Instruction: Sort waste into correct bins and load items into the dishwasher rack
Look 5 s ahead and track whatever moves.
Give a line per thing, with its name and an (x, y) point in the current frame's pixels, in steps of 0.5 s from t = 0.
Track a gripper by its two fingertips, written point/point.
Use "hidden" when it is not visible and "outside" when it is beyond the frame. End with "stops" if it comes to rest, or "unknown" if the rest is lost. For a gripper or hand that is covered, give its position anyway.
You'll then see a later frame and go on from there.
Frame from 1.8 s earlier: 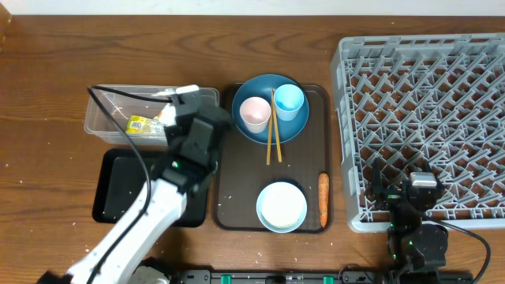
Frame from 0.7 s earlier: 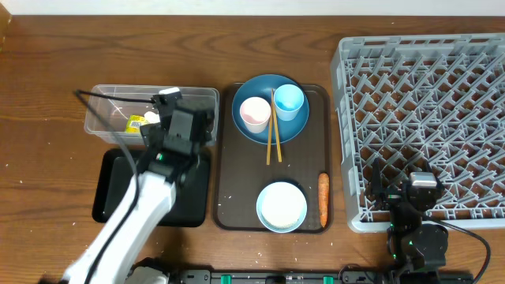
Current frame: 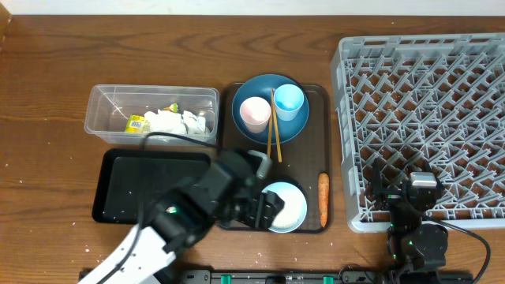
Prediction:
light blue bowl: (282, 207) (282, 207) (282, 207) (282, 207) (282, 207) (281, 206) (278, 205) (274, 204) (268, 200) (258, 194) (253, 192)
white rice: (282, 206) hidden (282, 206) (282, 206) (282, 206) (281, 206) (278, 205) (274, 203) (268, 200) (258, 194) (253, 192)
left gripper: (280, 199)/(265, 229) (301, 204)/(290, 235) (289, 201)/(279, 226) (283, 201)/(276, 223) (278, 201)/(272, 219) (274, 200)/(270, 216) (273, 201)/(272, 213) (273, 201)/(274, 210) (268, 198)/(271, 205) (257, 191)/(261, 198) (252, 185)/(257, 203)

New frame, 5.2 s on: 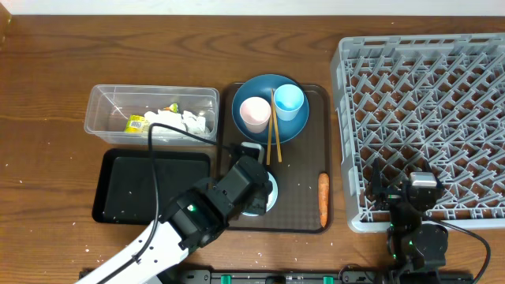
light blue bowl: (253, 192) (253, 192) (253, 192) (253, 192) (253, 192) (252, 192) (252, 191) (248, 189) (241, 190) (210, 180) (178, 174)
white rice: (253, 192) (253, 192) (253, 192) hidden hidden hidden hidden (249, 191) hidden (199, 177) (195, 176)
left gripper: (252, 183)/(257, 209) (269, 189)/(282, 215) (267, 192)/(284, 212) (267, 193)/(284, 211) (267, 193)/(283, 209) (269, 197)/(279, 206) (271, 200)/(275, 204) (267, 199)/(271, 202) (261, 200)/(265, 203) (230, 189)/(234, 193) (200, 176)/(205, 178)

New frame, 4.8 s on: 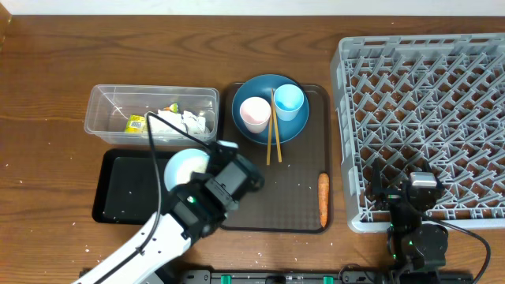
light blue bowl: (190, 174) (159, 173) (166, 178) (166, 177) (166, 169) (166, 160) (167, 158) (165, 159) (162, 157) (167, 165) (168, 171)
white rice: (195, 176) hidden (163, 181) (159, 183) (160, 184) (159, 189) (157, 192) stops
left gripper: (212, 181)/(216, 185) (182, 167)/(187, 169) (182, 169)/(187, 170) (171, 169)/(176, 166) (166, 162)/(171, 159) (161, 154)/(165, 150) (159, 150)/(162, 146) (156, 151)/(159, 147) (153, 150)/(156, 146) (158, 157)/(161, 153) (161, 162)/(165, 158)

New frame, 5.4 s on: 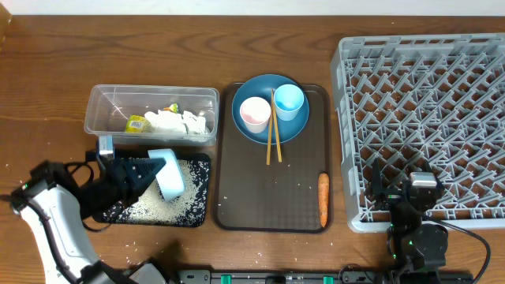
light blue bowl: (167, 174) (190, 173) (223, 184) (263, 188) (275, 189) stops
left gripper: (163, 165)/(166, 161) (196, 168)/(200, 165) (240, 183)/(245, 182) (282, 193)/(287, 196) (294, 196)/(299, 200) (291, 194)/(308, 204) (301, 195)/(318, 208) (311, 197)/(328, 211) (312, 198)/(332, 210) stops

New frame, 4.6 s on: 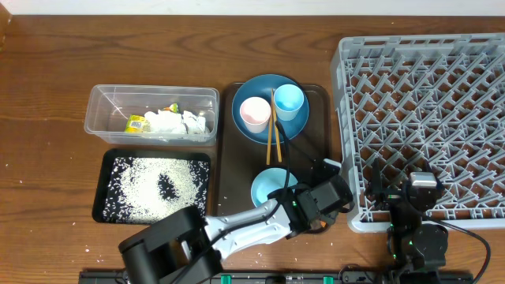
orange carrot: (324, 199) (324, 199) (322, 199) hidden hidden hidden hidden hidden hidden hidden (156, 199)
left gripper: (313, 199)/(333, 208) (316, 200)/(331, 207) (317, 200)/(327, 205) (266, 192)/(275, 198) (214, 184)/(222, 191) (174, 181)/(177, 190) (160, 186)/(157, 196) (160, 191)/(154, 202) (162, 189)/(153, 204) (181, 169)/(178, 191) (211, 146)/(217, 175)

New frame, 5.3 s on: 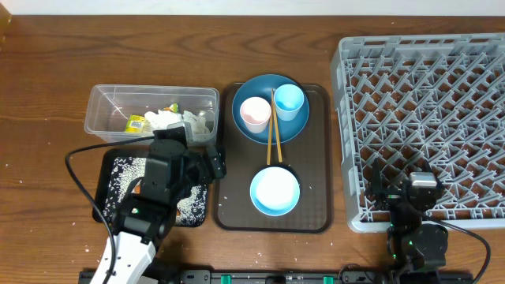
left gripper: (216, 147)/(222, 176) (216, 147)/(222, 176) (215, 148)/(221, 178) (214, 150)/(220, 181) (213, 151)/(219, 183) (205, 150)/(209, 184) stops
right gripper: (376, 160)/(427, 162) (376, 160)/(427, 162) (353, 154)/(387, 154) (331, 149)/(348, 145) (308, 143)/(309, 137) (271, 176)/(274, 164) (249, 197)/(259, 180) (248, 199)/(260, 182) (247, 203)/(260, 186) (245, 207)/(259, 190) (245, 207)/(260, 190)

